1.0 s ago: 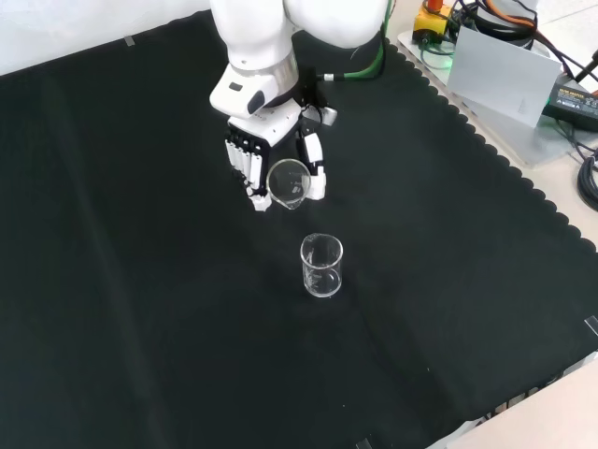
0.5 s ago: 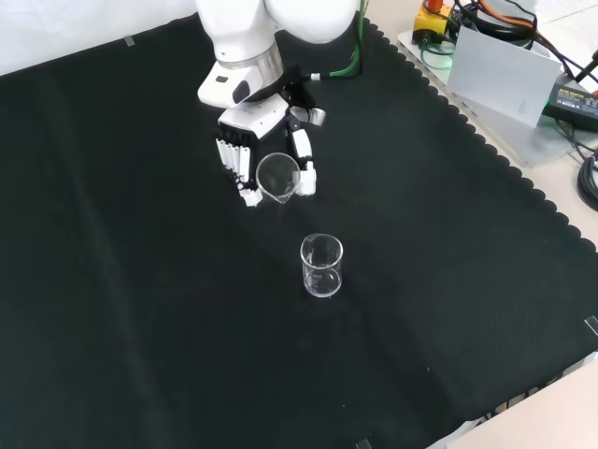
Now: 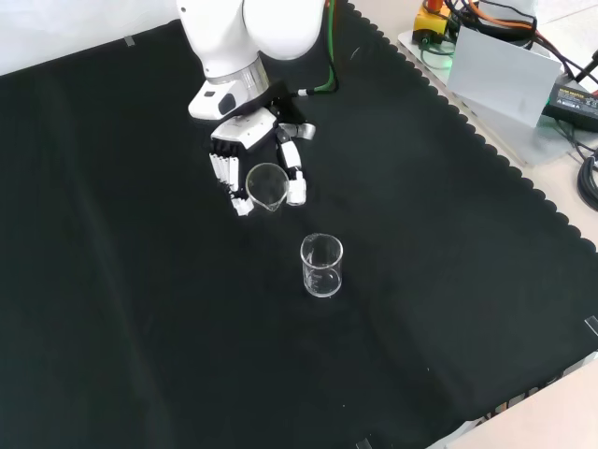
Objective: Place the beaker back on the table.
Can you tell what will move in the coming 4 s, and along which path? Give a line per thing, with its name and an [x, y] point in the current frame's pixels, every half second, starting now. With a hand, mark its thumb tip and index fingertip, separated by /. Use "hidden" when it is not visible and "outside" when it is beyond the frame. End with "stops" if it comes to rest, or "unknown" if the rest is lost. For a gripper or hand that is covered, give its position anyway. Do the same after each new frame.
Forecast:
clear glass beaker: [268, 189] [262, 203] [255, 217] [253, 223] [250, 224] [250, 224] [246, 227] stops
white robot hand: [295, 200]/[246, 210] [289, 213]/[239, 222] [283, 226]/[234, 235] [280, 230]/[232, 240] [277, 232]/[229, 239] [277, 233]/[229, 240] [271, 232]/[216, 239] [270, 220]/[207, 225] [272, 210]/[206, 213]

